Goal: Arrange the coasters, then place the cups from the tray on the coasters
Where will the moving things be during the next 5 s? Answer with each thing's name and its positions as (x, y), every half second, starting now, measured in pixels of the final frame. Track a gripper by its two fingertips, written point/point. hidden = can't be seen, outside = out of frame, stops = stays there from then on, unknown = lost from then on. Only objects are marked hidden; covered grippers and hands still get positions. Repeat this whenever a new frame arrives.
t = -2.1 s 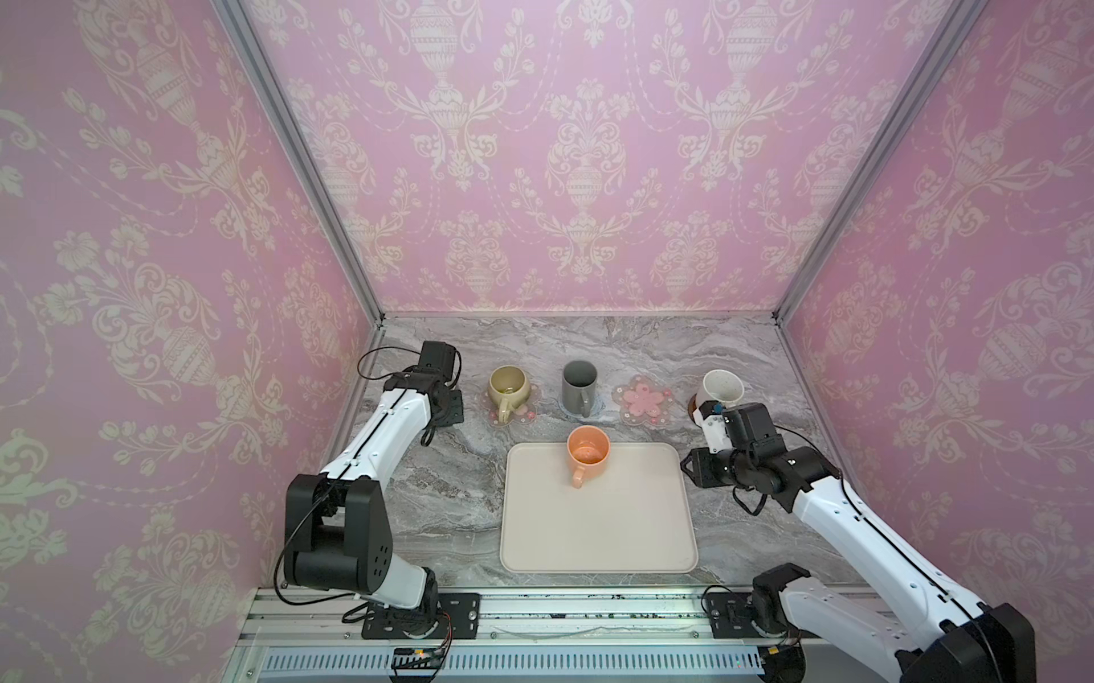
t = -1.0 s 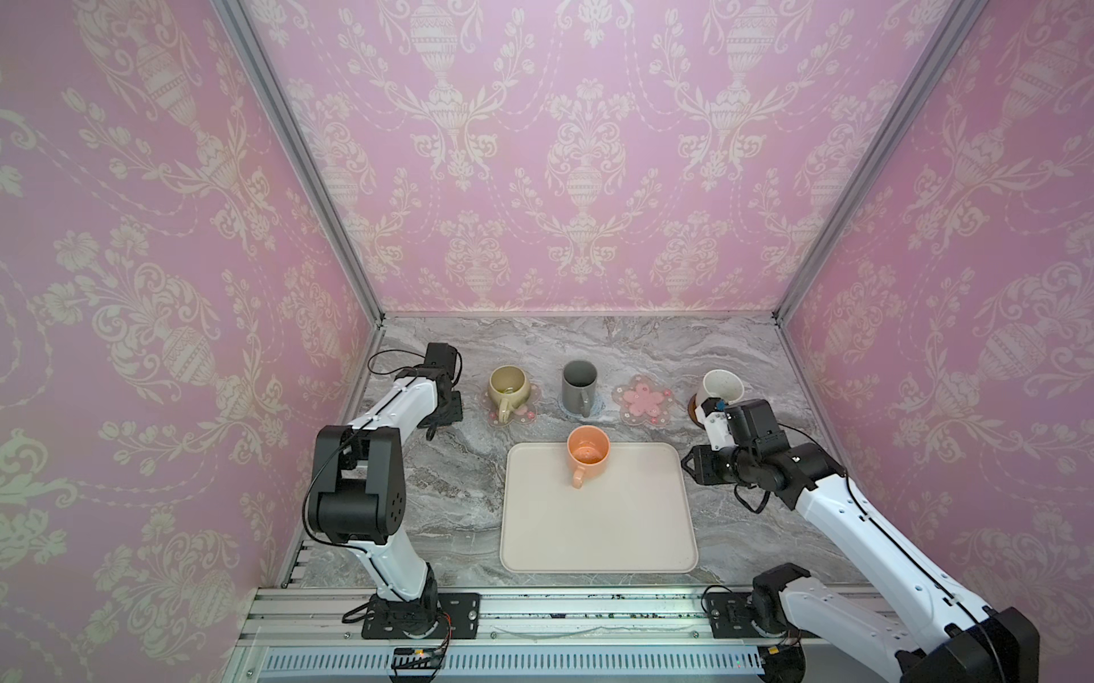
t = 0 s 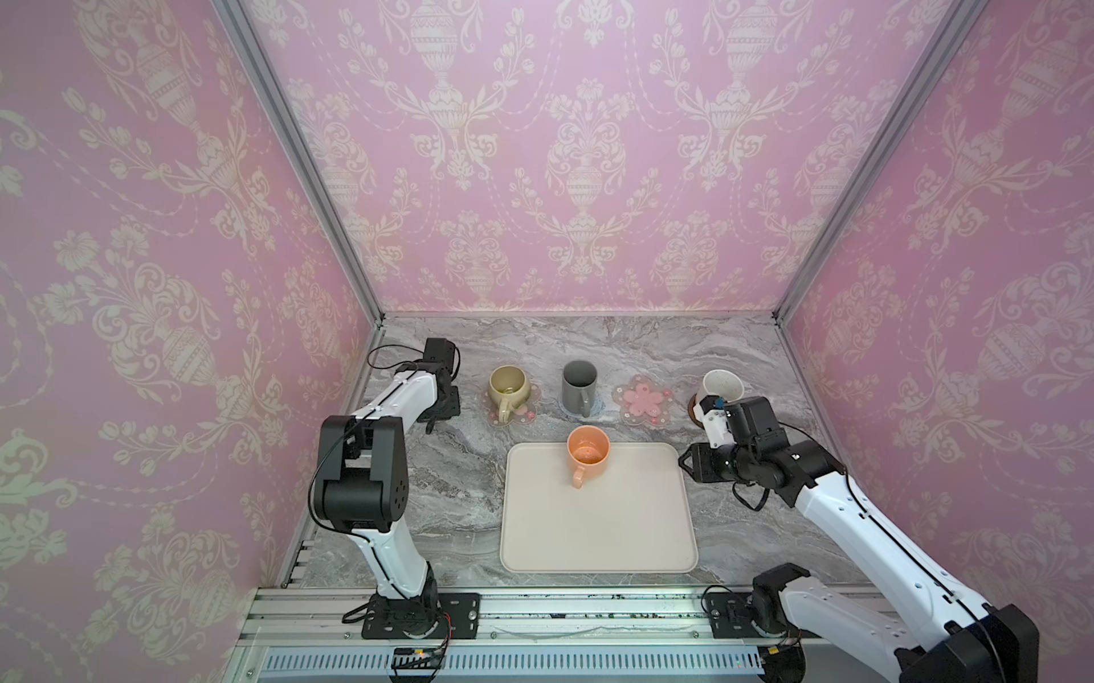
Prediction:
robot's left gripper: (429, 414)/(438, 413) (418, 407)/(436, 404) (412, 412)/(430, 408) (426, 429)/(438, 426) (430, 434)/(443, 431) (435, 442)/(448, 438) (437, 444)/(451, 441) (439, 447)/(452, 443) (441, 448)/(455, 444) stops
robot's right gripper: (679, 462)/(693, 461) (667, 469)/(681, 467) (645, 471)/(658, 467) (603, 484)/(603, 484) (560, 481)/(560, 481) (561, 479)/(561, 479) (578, 485)/(578, 484) (614, 473)/(614, 473) (623, 469)/(639, 462) (633, 479)/(650, 470) (625, 474)/(642, 464)

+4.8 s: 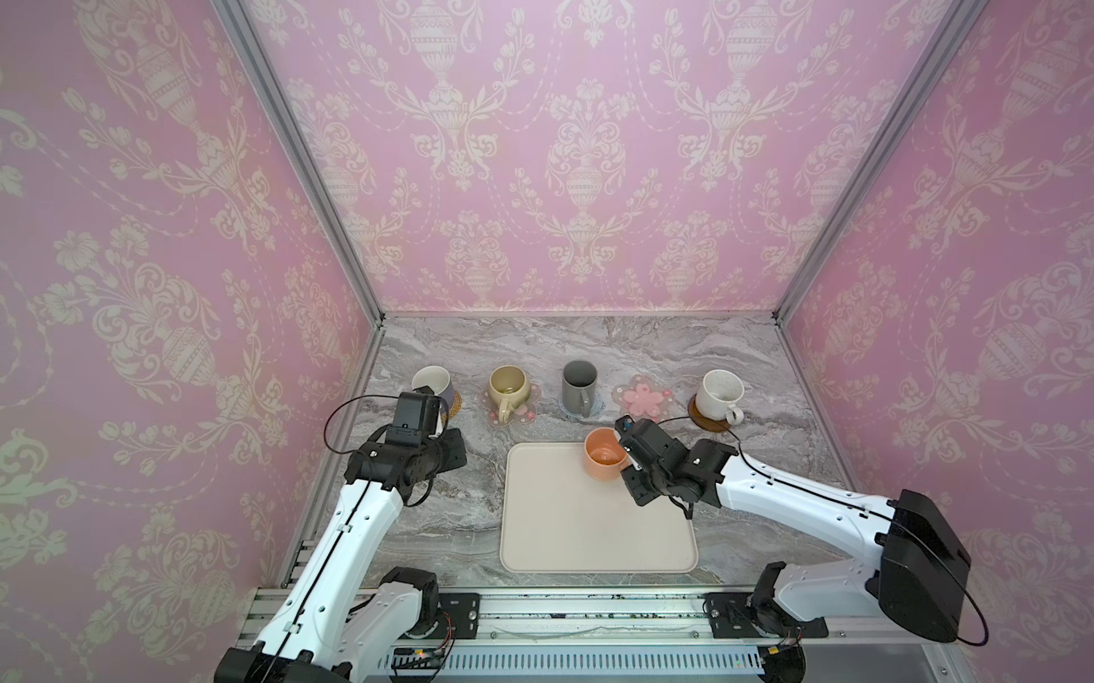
orange mug: (607, 452) (607, 452) (608, 451) (625, 449) (653, 436) (662, 420) (658, 407) (655, 394) stops
robot's left gripper: (447, 452)/(461, 448) (446, 453)/(461, 448) (447, 460)/(462, 456) (446, 467)/(461, 462) (447, 467)/(462, 462) (448, 468)/(463, 463) (450, 468)/(465, 464) (453, 476)/(468, 471) stops
robot's right gripper: (627, 481)/(644, 470) (623, 474)/(640, 465) (615, 475)/(624, 470) (633, 474)/(640, 471) (663, 462)/(670, 459) (674, 445)/(682, 444) (666, 426)/(673, 425) (657, 415)/(664, 414) (653, 407)/(660, 406) stops

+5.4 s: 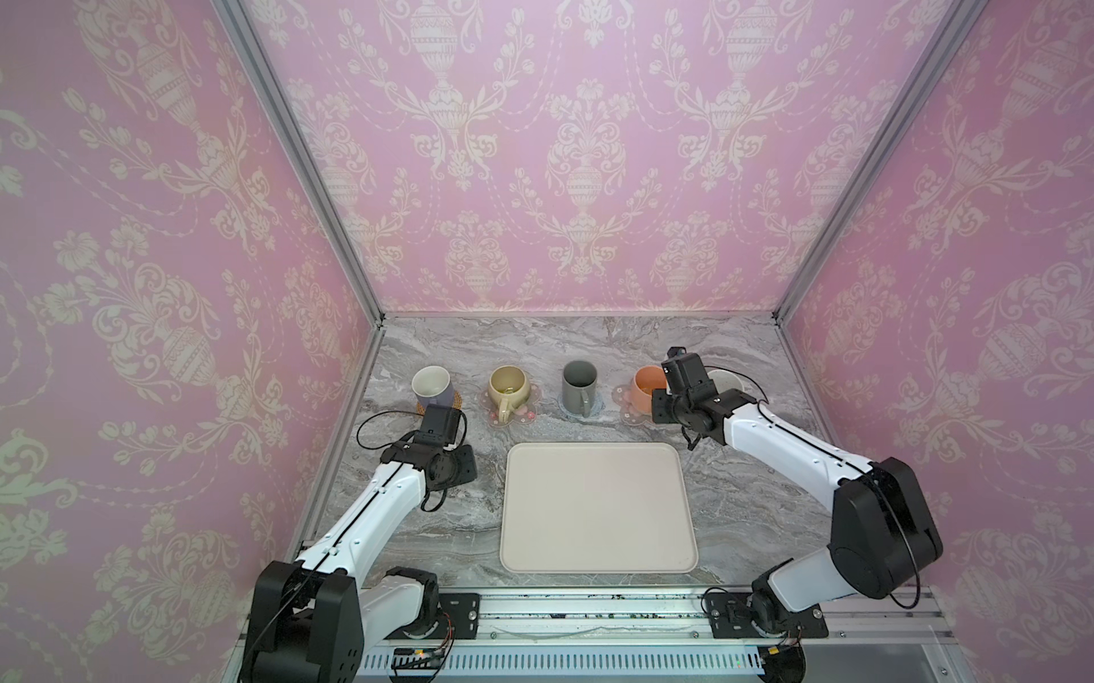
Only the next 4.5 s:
robot's left gripper: (454, 473)/(470, 469) (448, 443)/(471, 439) (426, 431)/(456, 425) (414, 426)/(451, 421) (413, 422)/(457, 418) (423, 414)/(466, 413) (413, 416)/(456, 412) stops
robot's right gripper: (654, 402)/(674, 401) (680, 424)/(703, 423) (691, 422)/(716, 421) (701, 418)/(742, 419) (701, 411)/(742, 411) (689, 414)/(726, 411) stops

